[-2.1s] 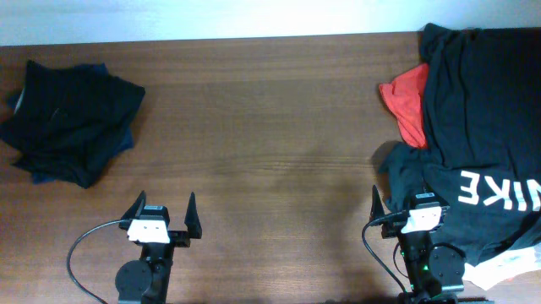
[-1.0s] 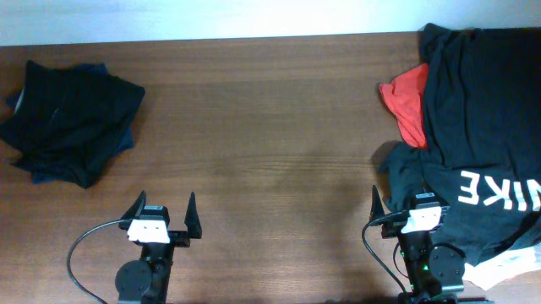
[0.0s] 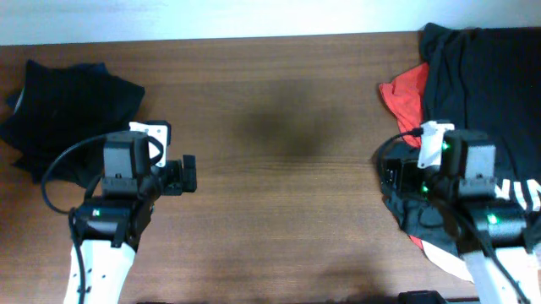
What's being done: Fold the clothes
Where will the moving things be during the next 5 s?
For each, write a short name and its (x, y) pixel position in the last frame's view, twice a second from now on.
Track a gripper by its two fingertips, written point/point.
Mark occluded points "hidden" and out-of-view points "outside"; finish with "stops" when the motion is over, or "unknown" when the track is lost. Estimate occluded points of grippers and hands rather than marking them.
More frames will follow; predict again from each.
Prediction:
dark NIKE T-shirt: (482, 148) (482, 148) (482, 144) (489, 119) (491, 90) (426, 124) (390, 139) (371, 137) (296, 126) (279, 123) (277, 124)
robot's left gripper: (145, 161)/(191, 162) (148, 164)/(193, 165) (148, 164)/(193, 165) (148, 163)/(193, 165) (148, 163)/(193, 164) (149, 163)/(194, 165) (196, 172)/(232, 174) (250, 191)/(250, 191) (124, 139)/(158, 117) (249, 183)/(277, 177) (269, 183)/(287, 180)
robot's right gripper: (381, 163)/(427, 161) (383, 179)/(409, 181) (394, 177)/(400, 178) (490, 110)/(491, 110) (479, 58)/(479, 58) (259, 130)/(260, 129) (349, 115)/(389, 120) (394, 120)/(435, 134) (400, 124)/(442, 136) stops

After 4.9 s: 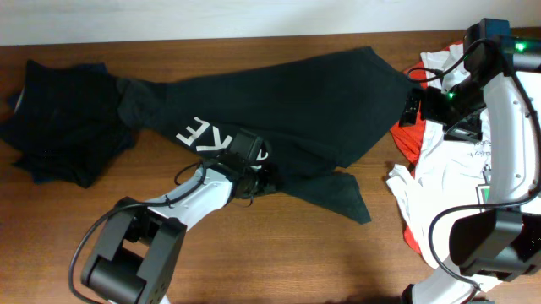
dark NIKE T-shirt: (279, 123) (267, 127) (265, 127) (263, 127) (260, 133) (256, 142) (256, 143) (255, 144) (254, 149) stops
robot's left gripper: (263, 187)/(283, 183) (219, 174)/(219, 174) (208, 184)/(234, 175) (230, 192)/(248, 188) (218, 212)/(218, 212) (201, 212)/(205, 211) (190, 209)/(203, 205) (195, 210)/(201, 209) (197, 222)/(198, 222) (164, 196)/(187, 187) (176, 168)/(187, 162)

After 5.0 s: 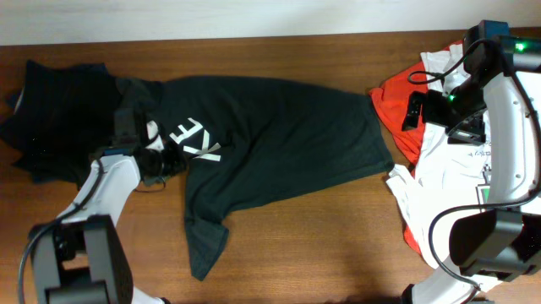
dark NIKE T-shirt: (254, 149) (251, 147) (256, 144) (260, 142) (260, 142) (260, 142) (261, 141) stops
robot's left gripper: (176, 168)/(187, 162) (195, 197)/(195, 197) (231, 171)/(231, 171) (214, 171)/(239, 166) (200, 177)/(222, 173) (215, 195)/(215, 195) (222, 221)/(222, 221) (261, 209)/(261, 209) (288, 195)/(299, 191) (261, 206)/(282, 204) (273, 221)/(285, 223)

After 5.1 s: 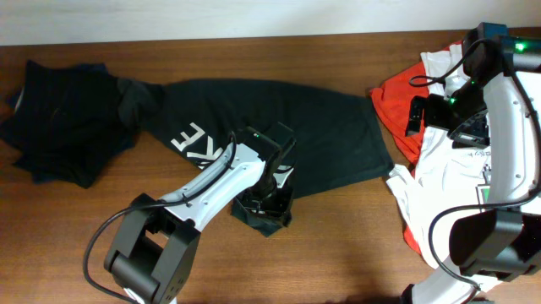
red garment: (423, 135) (423, 135) (423, 135) (423, 135) (423, 135) (423, 135) (428, 135) (433, 135) (435, 135) (442, 134) (442, 134)
white printed T-shirt: (475, 169) (475, 169) (475, 169) (475, 169) (475, 169) (475, 169) (480, 168) (484, 167) stops
robot's left gripper: (273, 223)/(284, 225) (276, 209)/(296, 213) (280, 219)/(300, 226) (278, 216)/(278, 216) (188, 171)/(188, 171) (136, 187)/(136, 187) (132, 186)/(132, 186) (132, 184)/(132, 184) (132, 184)/(132, 184) (132, 182)/(132, 182) (132, 179)/(132, 179)
robot's right gripper: (407, 134)/(451, 145) (407, 134)/(451, 145) (407, 134)/(451, 145) (407, 135)/(452, 146) (383, 158)/(423, 168) (367, 189)/(390, 197) (424, 178)/(431, 181) (401, 120)/(407, 120) (403, 121)/(407, 121) (417, 116)/(435, 125) (374, 172)/(392, 182)

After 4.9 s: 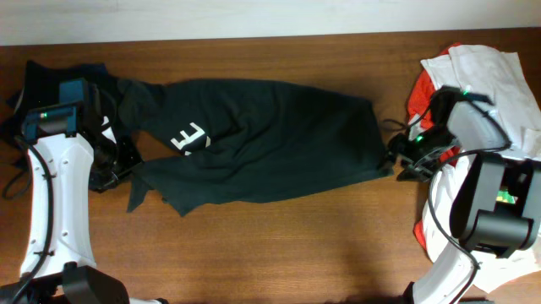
dark NIKE T-shirt: (254, 141) (252, 141) (271, 126) (290, 106) (279, 79) (257, 35) (254, 49) (269, 110) (280, 153) (274, 126) (276, 115)
robot's left gripper: (132, 179)/(132, 179) (132, 178)/(132, 178) (134, 166)/(134, 166) (45, 69)/(45, 69) (68, 29)/(68, 29) outside (128, 95)/(128, 95) (148, 195)/(148, 195) (120, 231)/(120, 231) (129, 150)/(129, 150) outside
robot's right gripper: (378, 168)/(396, 178) (372, 159)/(385, 168) (393, 156)/(393, 156) (483, 54)/(483, 54) (455, 22)/(456, 23) outside (416, 84)/(416, 84) (409, 192)/(410, 192) (433, 220)/(433, 220) (425, 146)/(425, 146) outside

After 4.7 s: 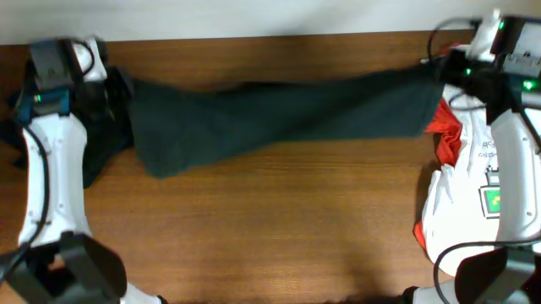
dark NIKE T-shirt: (272, 115) (278, 115) (282, 119) (280, 139) (277, 144) (275, 142) (275, 143) (276, 144) (276, 144) (276, 146) (279, 155)
robot's left gripper: (133, 79)/(133, 79) (80, 13)/(80, 13) (135, 182)/(135, 182) (107, 208)/(107, 208) (123, 178)/(123, 178) (120, 170)/(120, 170) (119, 173)/(131, 163) (187, 206)/(203, 205) (204, 148)/(205, 148) (211, 157)/(228, 156) (164, 198)/(181, 190)
robot's right gripper: (445, 43)/(445, 43) (478, 24)/(478, 24) (399, 186)/(400, 186) (422, 213)/(422, 213) (402, 146)/(403, 146) (387, 139)/(399, 142) (394, 176)/(396, 176) (393, 176)/(397, 177) (393, 176)/(397, 177) (392, 176)/(399, 178) (397, 199)/(405, 202)

